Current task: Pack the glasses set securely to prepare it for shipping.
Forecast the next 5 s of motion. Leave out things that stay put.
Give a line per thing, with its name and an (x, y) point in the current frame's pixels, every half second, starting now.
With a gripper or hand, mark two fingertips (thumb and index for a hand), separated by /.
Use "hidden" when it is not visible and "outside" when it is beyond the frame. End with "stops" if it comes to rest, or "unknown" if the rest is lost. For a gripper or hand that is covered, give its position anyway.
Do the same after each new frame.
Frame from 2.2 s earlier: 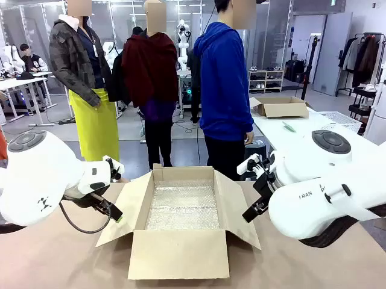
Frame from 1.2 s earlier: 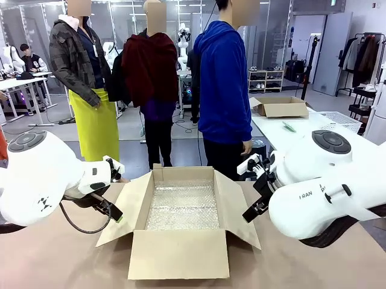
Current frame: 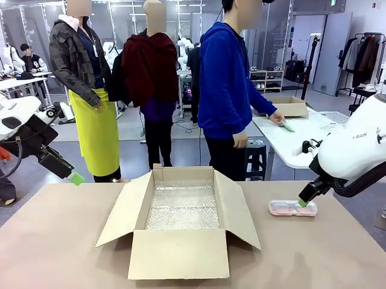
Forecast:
pink glasses case: (293, 208) (293, 208) (293, 208) (293, 208) (293, 209) (293, 209) (294, 193) (295, 177) (252, 174) (209, 170) (190, 178)
green glasses case: (288, 126) (280, 116) hidden hidden hidden (277, 96) hidden hidden hidden hidden hidden
hand on the left: (247, 143)/(241, 148) outside outside (303, 90)/(305, 96) (292, 89)/(293, 95) (279, 88)/(278, 94) outside outside outside outside outside
hand on the right: (280, 125)/(286, 124) outside outside outside outside (266, 96)/(270, 101) outside outside outside outside outside
robot's right gripper: (323, 194)/(303, 205) (321, 189)/(305, 203) (293, 183)/(300, 202) (294, 192)/(303, 208) (287, 202)/(296, 218) (286, 208)/(293, 220) (288, 205)/(293, 216) (289, 179)/(292, 190) (248, 163)/(248, 174) (201, 162)/(199, 172) (182, 180)/(179, 189)

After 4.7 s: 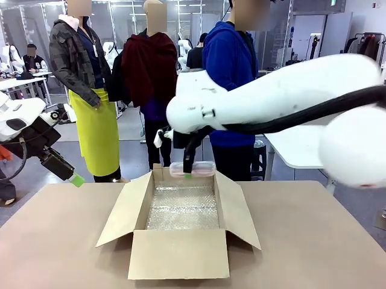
pink glasses case: (192, 169) (188, 184) (186, 195) stops
green glasses case: hidden hidden (275, 107) hidden hidden (239, 113) hidden hidden hidden hidden hidden
hand on the left: outside outside (270, 105)/(270, 109) (247, 112)/(247, 117) (234, 117)/(232, 122) (233, 117)/(230, 122) outside outside outside outside outside
hand on the right: outside outside (273, 102)/(279, 104) (258, 108)/(264, 111) (245, 109)/(249, 114) (241, 107)/(242, 113) outside outside outside outside outside
robot's right gripper: (189, 169)/(187, 179) (183, 187)/(180, 196) (183, 189)/(180, 200) (179, 186)/(175, 199) (181, 186)/(177, 199) (181, 186)/(177, 199) (181, 183)/(177, 196) (191, 161)/(186, 171) (225, 170)/(215, 180) (281, 183)/(269, 192) (301, 177)/(286, 182)

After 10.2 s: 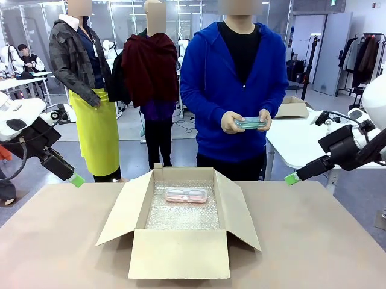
green glasses case: (250, 123) (250, 123) (251, 123) (251, 123) (251, 124) (252, 124) (250, 127) (262, 156) (284, 191) (290, 211) (291, 213)
hand on the left: (244, 120)/(244, 131) (244, 120)/(244, 131) (245, 120)/(245, 131) (245, 120)/(245, 131) (245, 121)/(245, 131) (245, 121)/(245, 131) (242, 124)/(243, 135) (212, 161)/(207, 166) (183, 155)/(180, 160) (177, 149)/(173, 154) (173, 163)/(168, 167)
hand on the right: (262, 120)/(258, 129) (262, 121)/(258, 130) (262, 121)/(259, 130) (262, 121)/(259, 130) (263, 121)/(259, 130) (263, 122)/(259, 131) (262, 122)/(259, 133) (266, 143)/(276, 154) (272, 179)/(283, 175) (270, 200)/(281, 194) (273, 170)/(282, 169)

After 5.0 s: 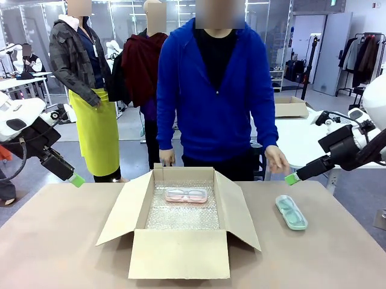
green glasses case: (291, 213) (291, 213) (291, 213) (291, 213) (291, 213) (291, 213) (291, 213) (278, 201) (262, 187) (245, 172) (201, 185)
hand on the left: (173, 163)/(168, 167) outside outside (248, 154)/(243, 157) (276, 136)/(273, 143) outside outside outside outside (298, 119)/(296, 123) outside
hand on the right: (273, 170)/(282, 169) (248, 143)/(251, 144) (257, 140)/(262, 140) (265, 137)/(274, 135) (265, 118)/(271, 119) outside outside outside outside outside outside
robot's right gripper: (301, 176)/(287, 181) (309, 175)/(292, 178) (314, 177)/(289, 174) (305, 196)/(280, 192) (304, 211)/(278, 207) (306, 220)/(280, 217) (300, 219)/(278, 217) (297, 217)/(279, 216) (300, 189)/(282, 190) (261, 169)/(255, 178) (202, 184)/(204, 195)

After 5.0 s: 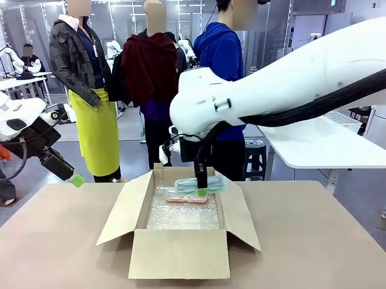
green glasses case: (201, 185) (193, 186) (187, 194) (183, 204) (181, 209) (183, 211) (182, 216) stops
robot's left gripper: (81, 184)/(73, 171) (81, 184)/(73, 171) (81, 184)/(73, 171) (81, 184)/(73, 171) (81, 184)/(73, 171) (81, 184)/(73, 171) (81, 184)/(73, 171) (81, 184)/(73, 171) (81, 184)/(73, 171) (87, 174)/(75, 163) (91, 178)/(72, 176)
robot's right gripper: (202, 184)/(204, 195) (191, 185)/(191, 196) (192, 187)/(193, 197) (180, 194)/(181, 205) (181, 210)/(182, 221) (181, 206)/(182, 217) (181, 205)/(182, 218) (181, 205)/(182, 218) (181, 205)/(182, 218) (183, 189)/(183, 202) (223, 175)/(215, 189)

